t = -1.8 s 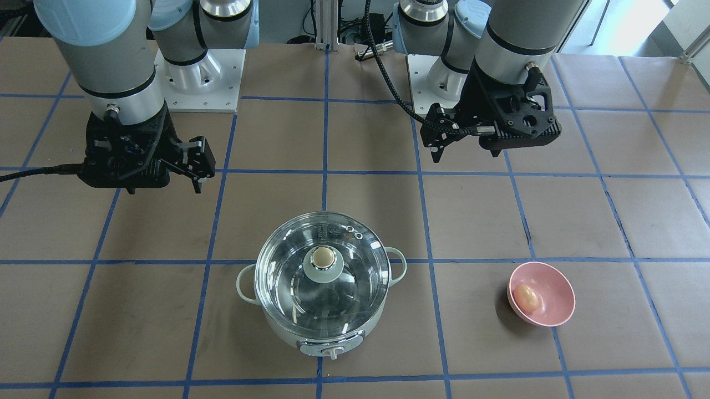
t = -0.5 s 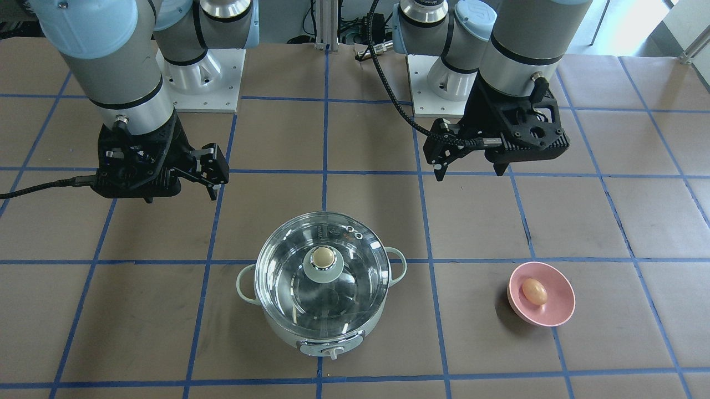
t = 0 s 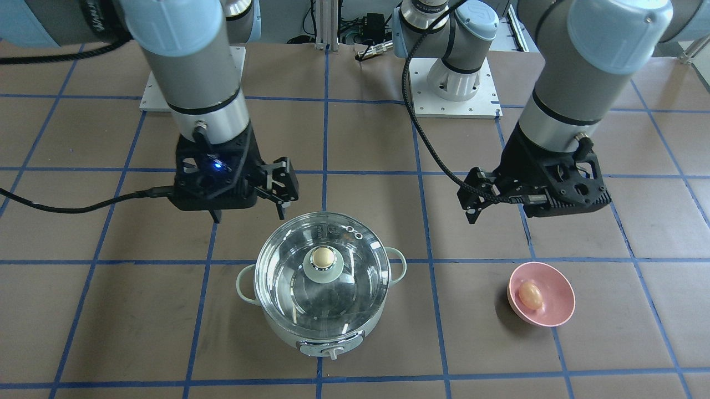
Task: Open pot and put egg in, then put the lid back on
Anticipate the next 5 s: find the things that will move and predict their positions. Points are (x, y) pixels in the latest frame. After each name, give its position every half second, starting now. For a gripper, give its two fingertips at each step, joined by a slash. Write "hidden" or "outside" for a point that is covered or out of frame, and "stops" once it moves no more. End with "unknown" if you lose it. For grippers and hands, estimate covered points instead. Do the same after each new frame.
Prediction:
glass pot lid with knob: (323, 274) (323, 274) (323, 274) (323, 274) (323, 274) (317, 265) (309, 252) (252, 234) (174, 214) (146, 207) (138, 204)
robot's left gripper: (525, 214)/(472, 220) (577, 250)/(528, 257) (582, 291)/(536, 295) (571, 292)/(528, 290) (560, 288)/(519, 285) (559, 289)/(518, 286) (565, 290)/(525, 287) (563, 290)/(523, 288) (558, 291)/(519, 289) (555, 292)/(517, 290) (551, 293)/(516, 291)
robot's right gripper: (281, 219)/(223, 221) (327, 255)/(273, 257) (336, 271)/(284, 272) (343, 270)/(293, 272) (346, 270)/(300, 273) (339, 271)/(313, 273) (332, 249)/(304, 252) (279, 223)/(249, 226) (188, 207)/(156, 209) (150, 199)/(118, 200) (147, 199)/(115, 199)

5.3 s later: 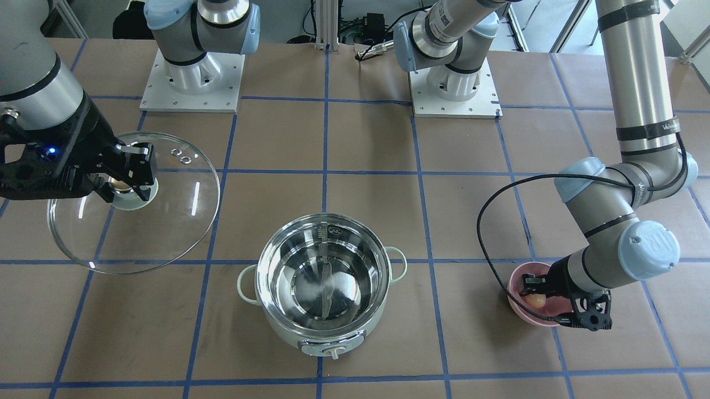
glass pot lid with knob: (134, 203) (131, 202) (130, 201) (129, 201) (128, 200) (127, 199) (126, 198) (125, 198) (124, 197) (154, 202) (186, 207)
brown egg: (535, 298) (521, 293) (495, 282) (468, 271) (426, 269) (370, 279) (325, 286) stops
robot's left gripper: (543, 293)/(521, 292) (545, 293)/(525, 292) (558, 273)/(537, 273) (513, 259)/(491, 263) (417, 264)/(394, 269) (343, 275)/(320, 279) (335, 279)/(313, 283) (334, 278)/(311, 282) (344, 265)/(300, 273) (360, 213)/(311, 219) (425, 134)/(375, 140)
robot's right gripper: (147, 198)/(115, 199) (141, 197)/(109, 199) (140, 197)/(108, 199) (141, 197)/(109, 198) (143, 198)/(111, 199) (143, 197)/(111, 198) (139, 195)/(107, 196) (137, 193)/(106, 193) (138, 194)/(106, 194) (153, 194)/(121, 196) (200, 201)/(169, 204)

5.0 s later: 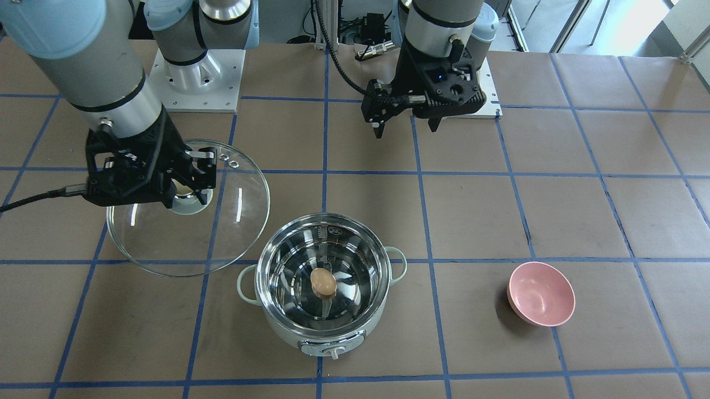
glass pot lid with knob: (188, 207) (258, 231) (288, 241) (308, 249) (318, 256) (320, 260) (321, 264) (322, 269) (323, 276) (322, 272) (321, 267)
brown egg: (323, 282) (322, 282) (319, 284) (318, 285) (319, 285) (320, 285) (321, 286) (322, 287) (323, 288) (318, 291) (312, 294)
robot's left gripper: (429, 130)/(379, 137) (486, 118)/(436, 120) (508, 124)/(456, 121) stops
robot's right gripper: (204, 202)/(174, 205) (277, 225)/(249, 229) (307, 232)/(280, 238) (326, 243)/(300, 250) (334, 251)/(309, 258) (337, 257)/(312, 264) (337, 261)/(312, 269) (339, 266)/(314, 273) (339, 272)/(313, 279) (339, 272)/(314, 279) (337, 265)/(311, 272)

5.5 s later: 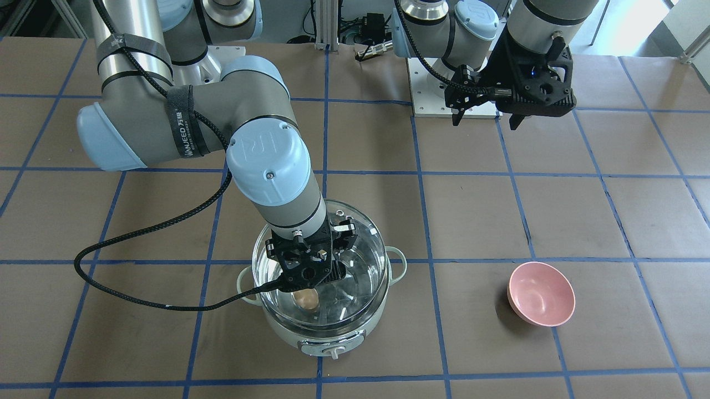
brown egg: (306, 297) (300, 301) (294, 305) stops
robot's right gripper: (335, 258)/(310, 264) (336, 262)/(311, 268) (336, 264)/(311, 271) (335, 268)/(310, 275) (336, 274)/(310, 280) (336, 273)/(311, 279) (339, 268)/(314, 274) (339, 264)/(312, 271) (344, 248)/(292, 260) (265, 210)/(207, 218) (173, 182)/(110, 179)

